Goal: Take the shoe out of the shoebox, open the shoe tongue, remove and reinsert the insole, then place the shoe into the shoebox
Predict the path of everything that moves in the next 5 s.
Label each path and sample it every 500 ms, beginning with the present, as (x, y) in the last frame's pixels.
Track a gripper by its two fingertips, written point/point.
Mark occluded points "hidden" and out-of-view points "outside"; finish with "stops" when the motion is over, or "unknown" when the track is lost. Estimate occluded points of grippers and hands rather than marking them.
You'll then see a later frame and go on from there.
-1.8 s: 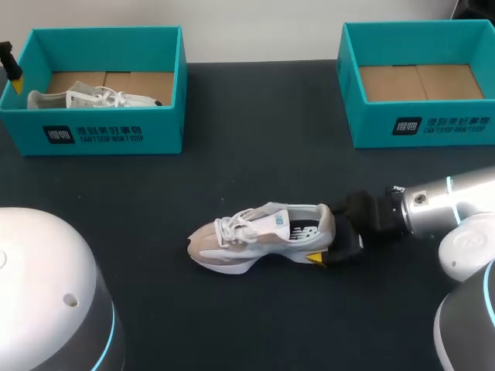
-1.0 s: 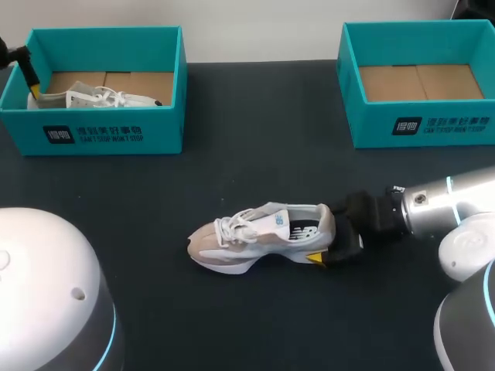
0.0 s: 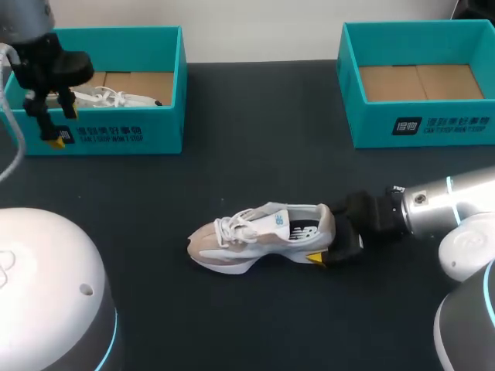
robot's left gripper: (74, 126)/(64, 153) (101, 147)/(115, 172) (104, 156)/(137, 169) (115, 164)/(156, 167) (158, 174)/(201, 174) (205, 185)/(248, 181) (239, 202)/(283, 198) (249, 216)/(292, 215) (249, 226)/(292, 228) (241, 226)/(280, 229) (251, 229)/(259, 230)

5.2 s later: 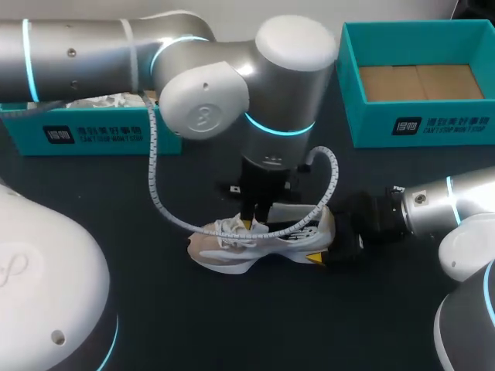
robot's left gripper: (250, 229)/(252, 229) (217, 226)/(219, 226) (198, 240)/(202, 240) (186, 233)/(216, 237) (174, 201)/(211, 219) (180, 199)/(200, 225) (218, 184)/(217, 200) (262, 201)/(261, 201) (284, 218)/(284, 219) (287, 227)/(287, 227) (286, 233)/(286, 234)

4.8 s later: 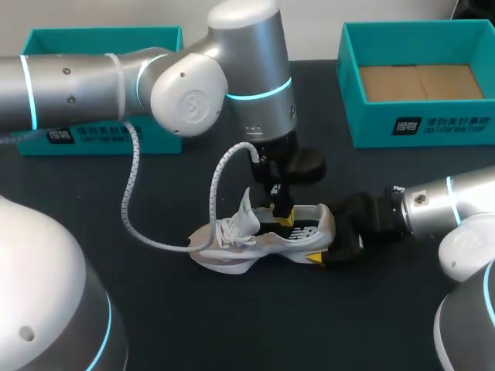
blue and black insole: (264, 239) (264, 239) (264, 239) (265, 240) (264, 240) (263, 239) (262, 236) (261, 230) (266, 228) (274, 229) (277, 230)
robot's left gripper: (287, 227)/(287, 227) (288, 242)/(288, 243) (287, 243)/(284, 251) (288, 243)/(283, 258) (286, 249)/(286, 250) (283, 245)/(283, 246) (281, 237)/(281, 238) (271, 225)/(270, 225) (278, 223)/(278, 224) (289, 226)/(288, 227) (292, 227)/(291, 228)

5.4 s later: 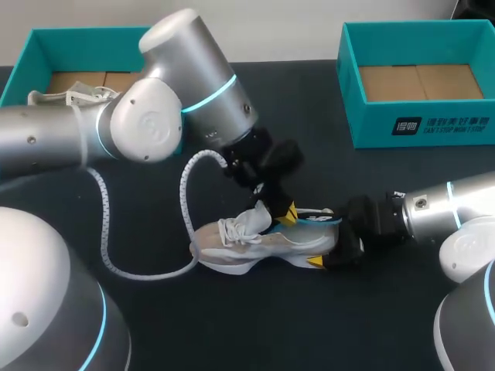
blue and black insole: (278, 230) (280, 232) (282, 234) (283, 235) (283, 235) (283, 235) (284, 233) (295, 223) (316, 196) (318, 154) (307, 123)
robot's left gripper: (293, 226)/(292, 227) (297, 236)/(296, 237) (299, 218)/(293, 242) (305, 213)/(297, 258) (313, 215)/(300, 259) (314, 227)/(308, 247) (312, 232)/(311, 235) (321, 219)/(320, 221) (343, 184)/(343, 187) (342, 129)/(342, 131) (317, 107)/(317, 109)

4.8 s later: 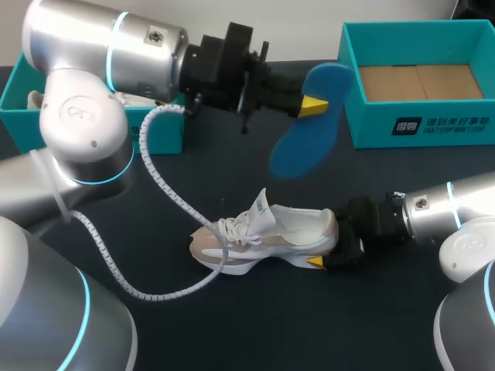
blue and black insole: (311, 124) (300, 123) (293, 124) (299, 133) (302, 138) (314, 151) (315, 168) (309, 166) stops
robot's left gripper: (326, 107)/(326, 109) (316, 106)/(316, 109) (306, 98)/(306, 100) (310, 91)/(310, 91) (308, 92)/(308, 92) (324, 110)/(325, 109) (324, 121)/(324, 121) (320, 122)/(320, 121) stops
robot's right gripper: (308, 263)/(308, 231) (308, 263)/(308, 231) (308, 263)/(308, 231) (308, 263)/(308, 231) (308, 263)/(308, 231) (308, 263)/(308, 231) (308, 263)/(308, 231) (308, 263)/(308, 231) (308, 263)/(308, 231) (312, 263)/(312, 227) (323, 258)/(322, 221)

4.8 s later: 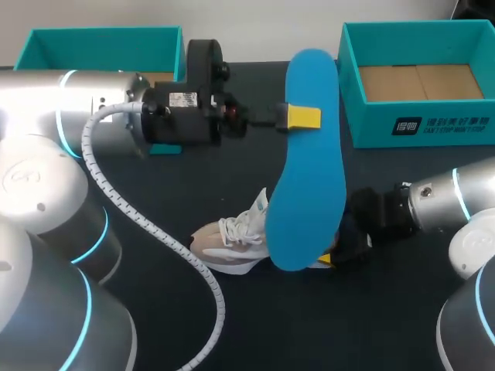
beige and white sneaker: (265, 240) (265, 240) (265, 240) (265, 240) (265, 240) (265, 240) (265, 240) (265, 240) (265, 240) (264, 240) (260, 230)
robot's right gripper: (317, 262)/(318, 226) (326, 252)/(323, 216) (327, 246)/(324, 209) (327, 237)/(325, 199) (318, 237)/(318, 201) (312, 242)/(312, 204) (309, 241)/(309, 204) (300, 231)/(300, 195) (287, 234)/(288, 209) (289, 227)/(289, 226) (284, 218)/(284, 217)

